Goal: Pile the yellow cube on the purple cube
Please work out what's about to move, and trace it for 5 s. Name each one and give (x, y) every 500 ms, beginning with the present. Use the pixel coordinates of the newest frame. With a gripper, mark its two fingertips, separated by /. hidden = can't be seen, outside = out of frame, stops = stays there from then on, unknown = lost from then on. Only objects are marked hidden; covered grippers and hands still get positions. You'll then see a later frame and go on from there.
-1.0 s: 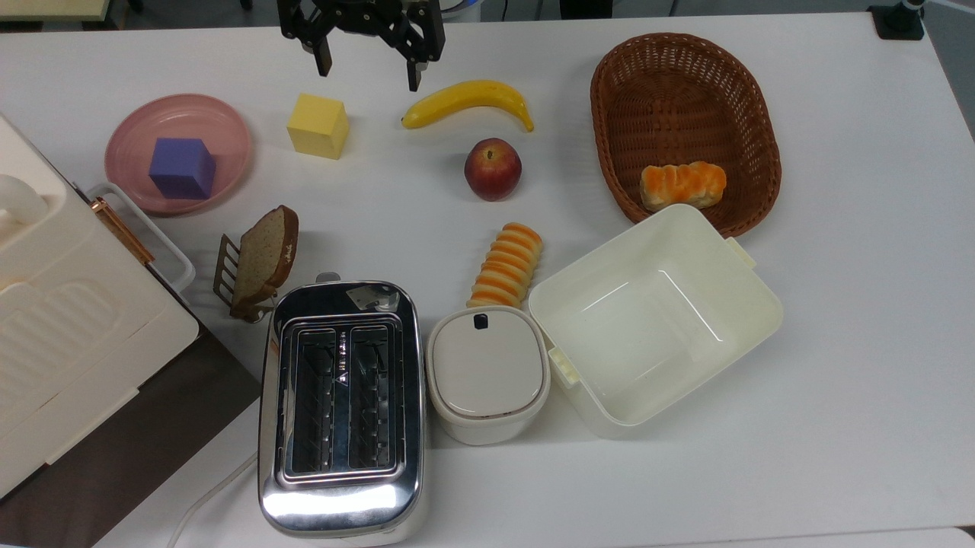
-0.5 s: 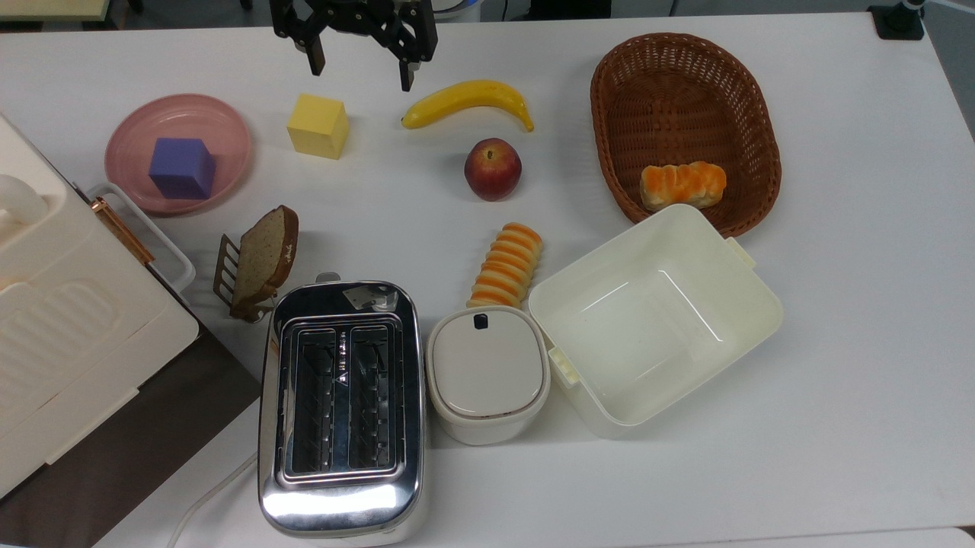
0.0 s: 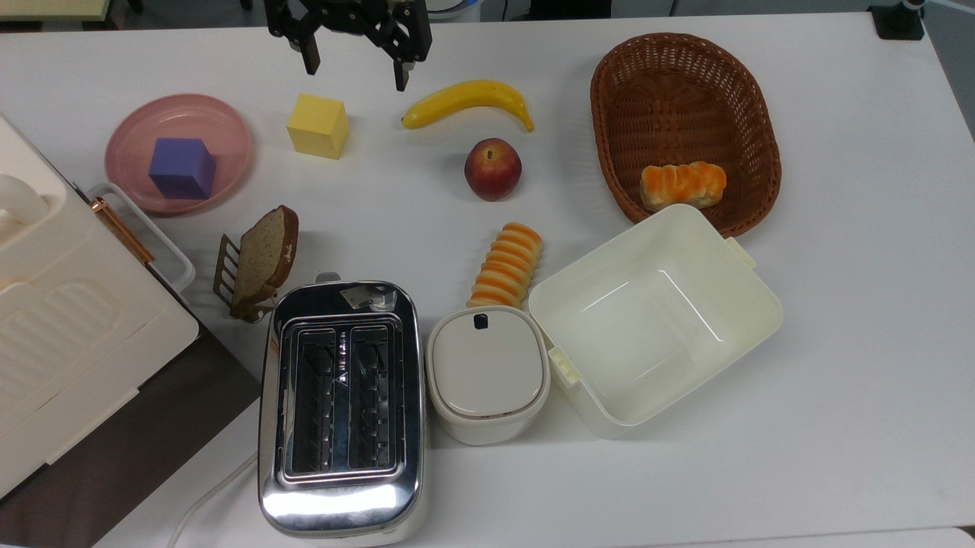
yellow cube: (318, 126) (318, 126) (318, 126) (318, 126) (318, 126) (318, 126) (316, 127) (299, 125) (247, 109) (190, 105) (166, 114)
gripper: (316, 69)/(398, 84) (308, 46)/(379, 62) (254, 55)/(316, 70) (274, 68)/(334, 83) (283, 91)/(342, 109) (282, 102)/(340, 119) (286, 113)/(335, 127) (282, 116)/(319, 128) (227, 92)/(264, 108) (170, 86)/(203, 106) (138, 92)/(171, 115)

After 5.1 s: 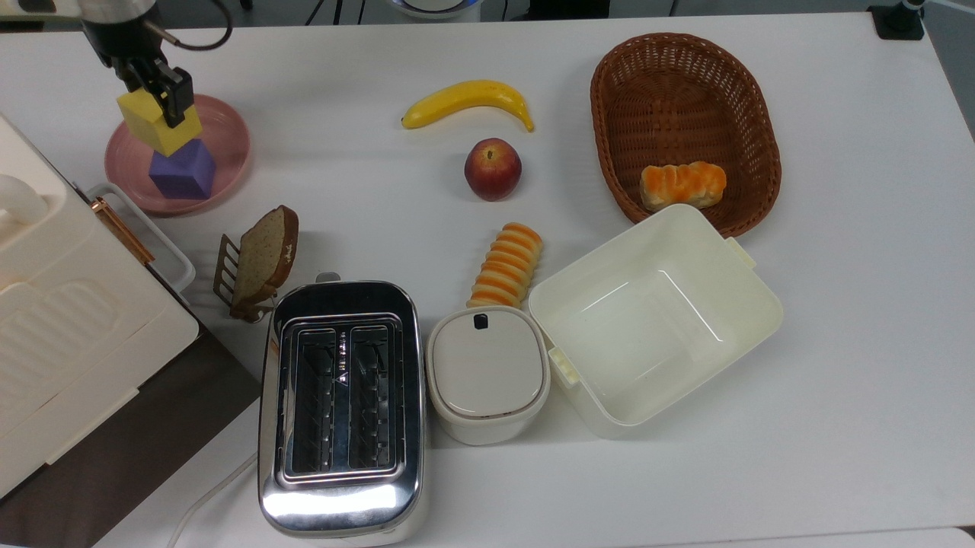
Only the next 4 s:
yellow cube: (160, 117) (161, 124) (163, 128) (173, 140) stops
gripper: (141, 97)/(174, 121) (144, 106)/(175, 130) (146, 109)/(178, 133) (156, 122)/(188, 145) (148, 115)/(194, 147) (138, 109)/(190, 146) (105, 45)/(163, 84) (240, 20)/(320, 42) (322, 58)/(403, 71)

